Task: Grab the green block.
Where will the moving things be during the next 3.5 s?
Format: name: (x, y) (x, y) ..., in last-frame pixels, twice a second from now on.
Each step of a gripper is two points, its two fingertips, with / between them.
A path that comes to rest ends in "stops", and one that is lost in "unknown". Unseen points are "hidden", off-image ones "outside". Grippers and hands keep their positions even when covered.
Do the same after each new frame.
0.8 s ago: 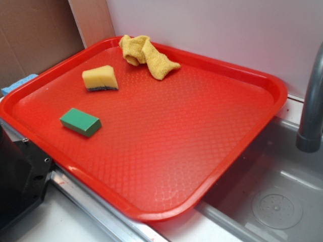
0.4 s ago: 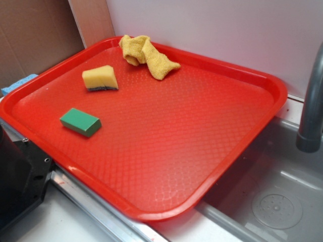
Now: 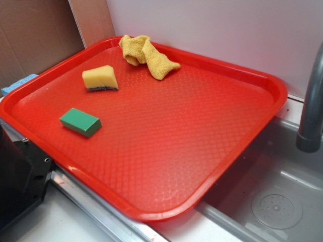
green block: (81, 122) (81, 122) (81, 122) (81, 122) (83, 122) (81, 108) (75, 87) (70, 71)
robot's right gripper: (1, 7)/(39, 7) (4, 40)/(53, 25) (31, 76)/(73, 56) (52, 111)/(88, 91) (70, 135)/(102, 116) (78, 138)/(103, 122) (67, 123)/(93, 113) (68, 75)/(98, 75)

